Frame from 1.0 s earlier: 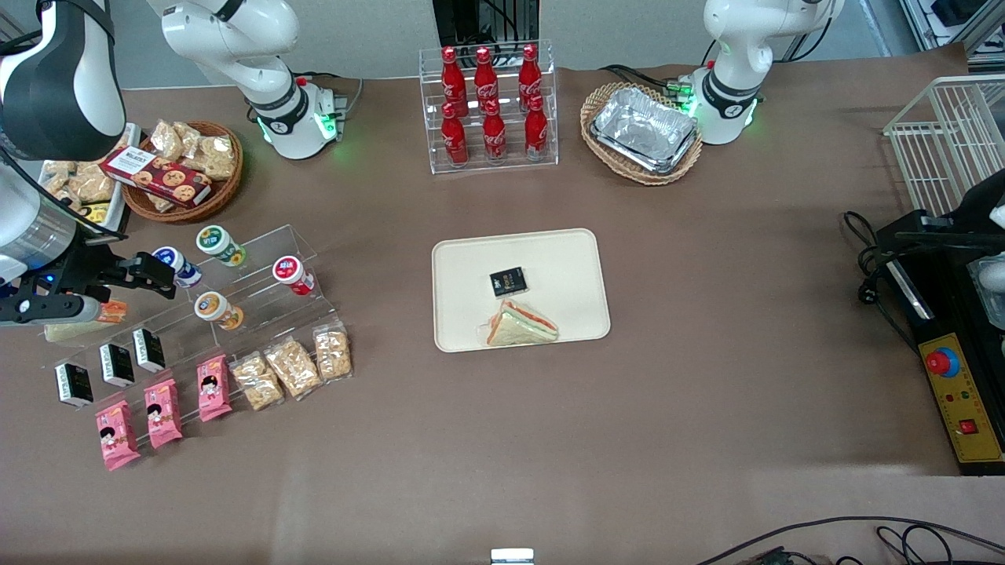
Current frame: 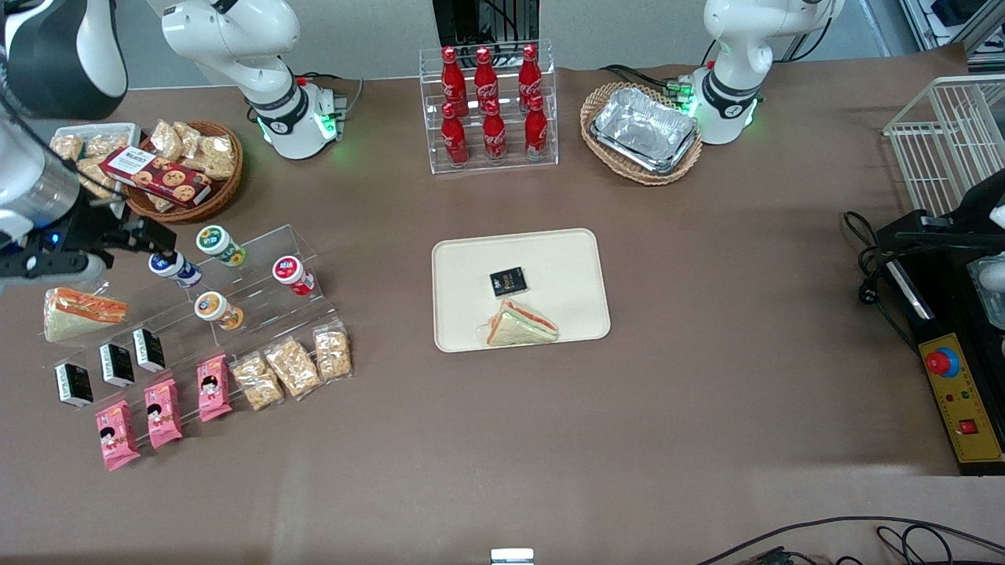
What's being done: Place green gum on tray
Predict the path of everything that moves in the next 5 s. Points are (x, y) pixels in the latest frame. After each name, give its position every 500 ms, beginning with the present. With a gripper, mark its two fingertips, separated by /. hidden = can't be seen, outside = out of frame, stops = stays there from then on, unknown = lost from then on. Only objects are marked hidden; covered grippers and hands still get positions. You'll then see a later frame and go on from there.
green gum bottle: (221, 245) (221, 245) (221, 245) (221, 245) (221, 245) (221, 245) (221, 245) (221, 245) (221, 245) (213, 249) (246, 245)
gripper: (116, 263)/(174, 260) (119, 236)/(174, 233) (130, 224)/(183, 219) (148, 230)/(199, 225) (172, 239)/(219, 235) (182, 243)/(227, 240) (187, 244)/(231, 240) (192, 245)/(235, 242) (202, 246)/(234, 244) (197, 249)/(225, 247) (143, 226)/(176, 223)

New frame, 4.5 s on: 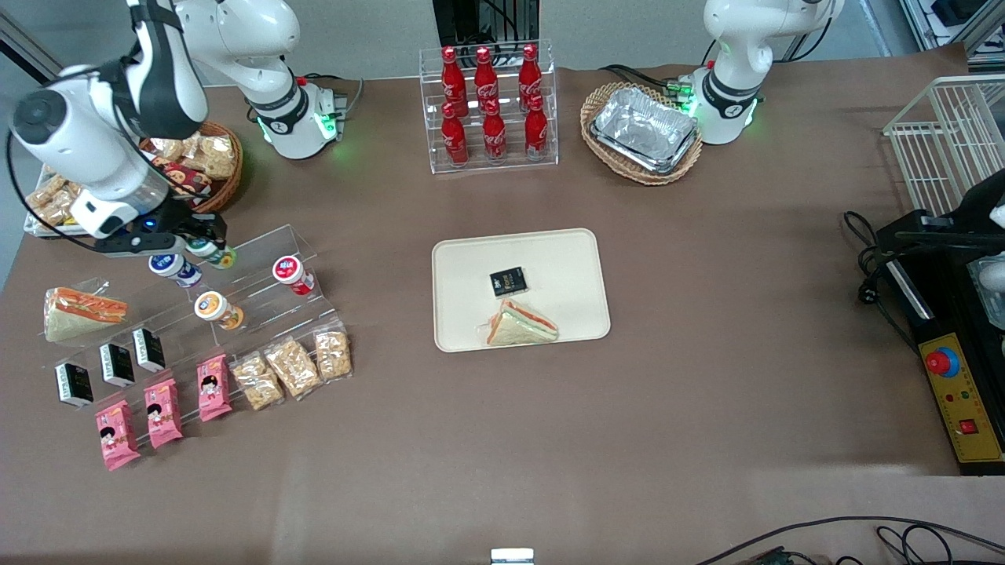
green gum bottle: (212, 250) (249, 245) (286, 240) (323, 236) (390, 247) (444, 257) hidden hidden hidden hidden (466, 264)
gripper: (195, 248)/(223, 246) (140, 224)/(174, 221) (179, 221)/(216, 219) (305, 223)/(339, 228) (401, 238)/(431, 243) (436, 249)/(462, 253) (453, 260)/(477, 264) (453, 262)/(481, 267) (446, 263)/(485, 270) (407, 269)/(455, 274) (305, 298)/(358, 299)

